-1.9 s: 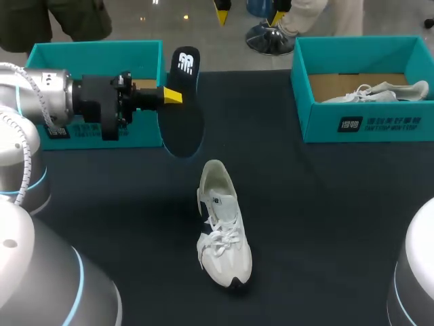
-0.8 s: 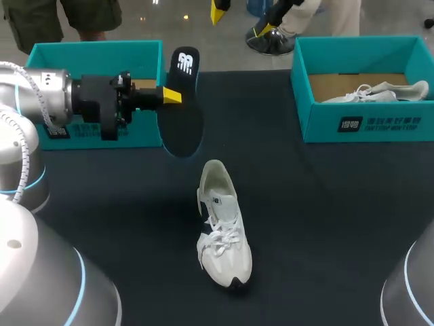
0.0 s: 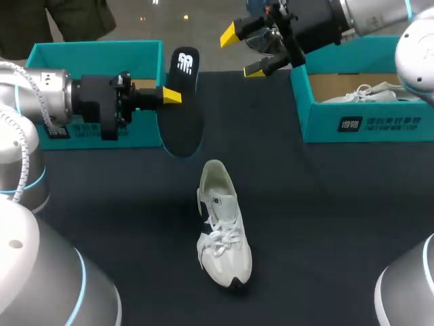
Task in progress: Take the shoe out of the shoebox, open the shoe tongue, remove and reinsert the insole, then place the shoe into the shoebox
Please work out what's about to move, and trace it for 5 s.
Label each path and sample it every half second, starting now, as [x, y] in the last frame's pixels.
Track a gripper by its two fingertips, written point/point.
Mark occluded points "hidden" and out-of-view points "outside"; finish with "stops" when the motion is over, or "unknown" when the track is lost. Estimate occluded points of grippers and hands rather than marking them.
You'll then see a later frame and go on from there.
black insole: [182, 106] [182, 106] [182, 106] [182, 106] [182, 106] [182, 106] [182, 106] [181, 105] [182, 104] [193, 103] [199, 103]
robot's left gripper: [180, 99]/[179, 101] [180, 99]/[180, 101] [180, 100]/[180, 101] [180, 100]/[180, 101] [180, 100]/[180, 101] [180, 100]/[180, 101] [180, 100]/[180, 101] [180, 99]/[179, 101] [180, 99]/[179, 101] [181, 93]/[176, 117] [171, 86]/[160, 118]
robot's right gripper: [222, 44]/[243, 70] [224, 48]/[245, 74] [222, 56]/[239, 79] [212, 81]/[225, 103] [190, 89]/[203, 112] [174, 90]/[187, 114] [178, 99]/[187, 116] [183, 107]/[184, 109] [183, 108]/[184, 109] [194, 106]/[195, 107] [203, 107]/[204, 108]

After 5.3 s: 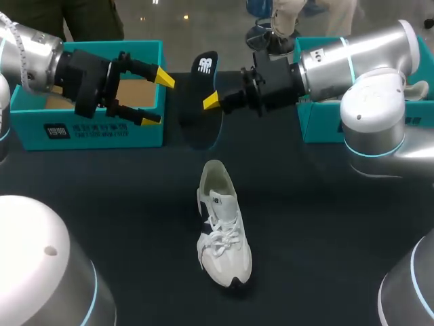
black insole: [201, 103] [201, 103] [201, 103] [201, 103] [201, 103] [201, 103] [201, 103] [201, 103] [205, 109] [210, 120] [215, 134]
robot's left gripper: [172, 86]/[161, 119] [172, 90]/[155, 121] [148, 99]/[126, 132] [136, 105]/[109, 136] [138, 111]/[110, 141] [116, 129]/[91, 156] [91, 134]/[74, 162] stops
robot's right gripper: [203, 106]/[204, 108] [203, 106]/[204, 108] [203, 106]/[204, 108] [203, 106]/[204, 108] [203, 106]/[204, 108] [203, 106]/[204, 107] [203, 106]/[204, 107] [203, 106]/[204, 107] [207, 114]/[208, 115] [211, 126]/[212, 127] [217, 142]/[217, 142]

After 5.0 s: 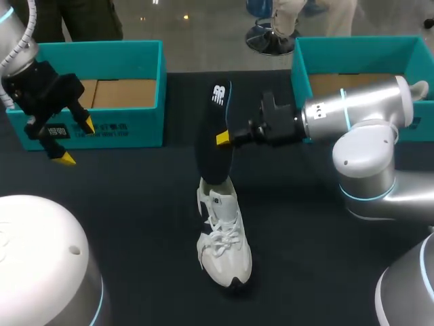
black insole: [215, 134] [215, 145] [215, 145] [214, 146] [214, 149] [215, 150] [218, 149] [220, 147] [219, 159] [218, 168] [218, 171]
robot's right gripper: [217, 142]/[217, 142] [216, 150]/[216, 151] [215, 151]/[216, 151] [214, 152]/[215, 153] [211, 157]/[212, 158] [217, 156]/[217, 156] [219, 151]/[220, 151] [221, 156]/[222, 156] [220, 171]/[221, 171] [219, 179]/[219, 180] [217, 181]/[221, 182]

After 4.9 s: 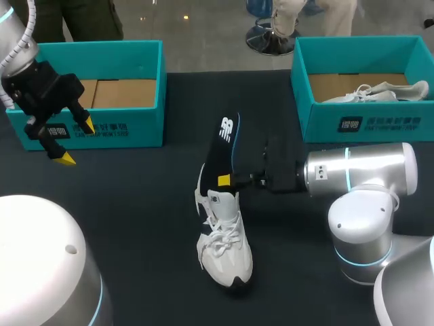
black insole: [218, 171] [219, 171] [219, 169] [219, 178] [220, 185] [220, 185] [220, 187] [220, 195] [220, 202] stops
robot's right gripper: [218, 183]/[220, 183] [217, 172]/[223, 173] [223, 167]/[224, 167] [221, 176]/[222, 176] [221, 187]/[222, 187] [217, 176]/[224, 176] [224, 170]/[224, 170] [220, 180]/[221, 180] [221, 191]/[221, 191] [220, 178]/[225, 179] [222, 175]/[223, 175]

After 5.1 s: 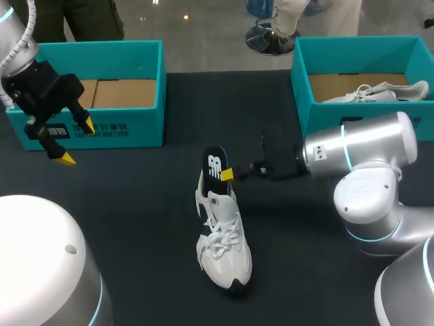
black insole: [219, 204] [219, 208] [220, 213] [220, 216] [220, 218] [220, 220] [220, 221] [220, 225] stops
robot's right gripper: [222, 178]/[222, 178] [221, 191]/[222, 191] [220, 185]/[224, 186] [221, 179]/[222, 179] [221, 189]/[221, 189] [219, 185]/[223, 186] [219, 179]/[221, 179] [220, 184]/[220, 184] [220, 192]/[220, 192] [215, 184]/[224, 185] [216, 178]/[225, 179]

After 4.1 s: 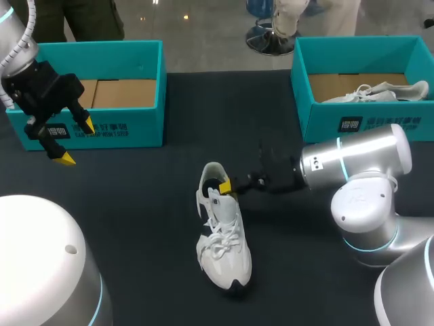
robot's right gripper: [220, 191]/[221, 192] [215, 181]/[224, 183] [215, 178]/[226, 179] [210, 175]/[228, 178] [201, 173]/[227, 178] [195, 168]/[227, 174] [195, 170]/[231, 174] [200, 170]/[221, 170] [210, 173]/[210, 173] [213, 183]/[213, 183] [218, 188]/[218, 188]

